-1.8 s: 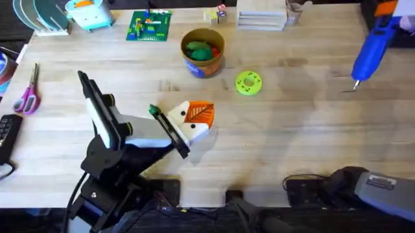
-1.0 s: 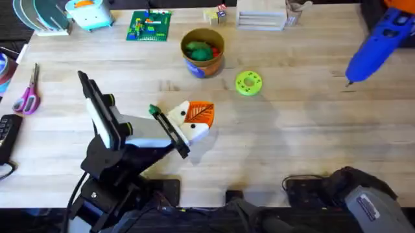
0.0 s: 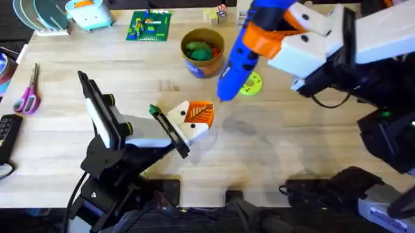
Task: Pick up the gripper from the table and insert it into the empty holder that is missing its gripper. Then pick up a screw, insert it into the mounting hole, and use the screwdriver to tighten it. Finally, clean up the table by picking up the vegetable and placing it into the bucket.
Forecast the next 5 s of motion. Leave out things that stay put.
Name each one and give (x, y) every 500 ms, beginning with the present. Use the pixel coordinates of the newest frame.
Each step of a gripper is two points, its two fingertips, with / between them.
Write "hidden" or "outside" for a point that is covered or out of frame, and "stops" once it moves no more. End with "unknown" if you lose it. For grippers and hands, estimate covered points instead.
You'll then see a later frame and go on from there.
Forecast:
blue electric screwdriver: (250, 42) (216, 46) (193, 44) (188, 44) (186, 47) (185, 46) (183, 45) (184, 41) (184, 45) stops
right gripper: (244, 38)/(261, 19) (204, 44)/(215, 23) (178, 41)/(186, 20) (173, 41)/(181, 20) (171, 44)/(178, 23) (169, 44)/(177, 24) (167, 45)/(175, 25) (168, 38)/(176, 17) (168, 43)/(176, 22) (170, 42)/(178, 22) (172, 41)/(179, 21)

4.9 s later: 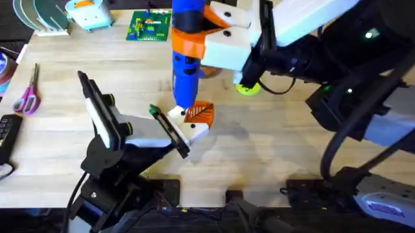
blue electric screwdriver: (187, 44) (185, 44) (184, 44) (183, 45) (186, 35) (189, 25) (184, 42) (180, 54) stops
right gripper: (172, 40)/(180, 20) (170, 41)/(178, 21) (168, 41)/(176, 21) (167, 42)/(175, 22) (171, 27)/(180, 11) (176, 12)/(184, 0) (169, 38)/(177, 21) (164, 56)/(172, 35) stops

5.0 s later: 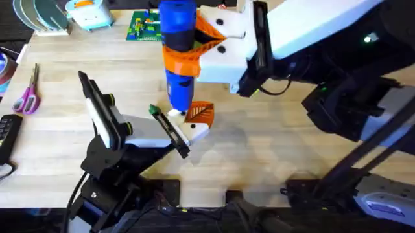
blue electric screwdriver: (179, 56) (180, 55) (181, 54) (183, 43) (191, 14) (223, 27) (278, 57) (295, 62) stops
left gripper: (212, 103)/(214, 105) (212, 103)/(214, 105) (212, 103)/(214, 105) (212, 103)/(214, 105) (212, 103)/(214, 105) (212, 103)/(214, 105) (212, 103)/(214, 105) (211, 102)/(215, 106) (199, 94)/(215, 106) (169, 84)/(201, 99) (139, 91)/(178, 90)
right gripper: (163, 58)/(171, 37) (164, 57)/(171, 36) (165, 55)/(172, 35) (167, 42)/(175, 25) (173, 6)/(184, 0) (211, 16)/(219, 3) (268, 58)/(272, 44) (287, 71)/(289, 50) (282, 59)/(300, 35) (273, 44)/(314, 18) (266, 46)/(309, 17)

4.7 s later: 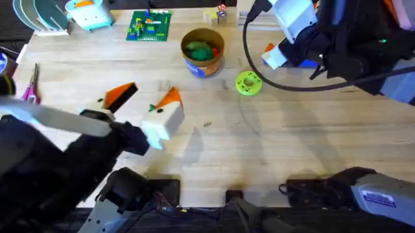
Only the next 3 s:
green toy vegetable: (161, 118) (161, 118) (161, 118) (162, 115) (175, 97) (195, 68) (216, 39)
left gripper: (136, 85)/(174, 87) (141, 95)/(180, 92) (139, 122)/(178, 99) (152, 119)/(174, 108) (170, 101)/(183, 94) (190, 73)/(202, 65) (211, 45)/(221, 36)

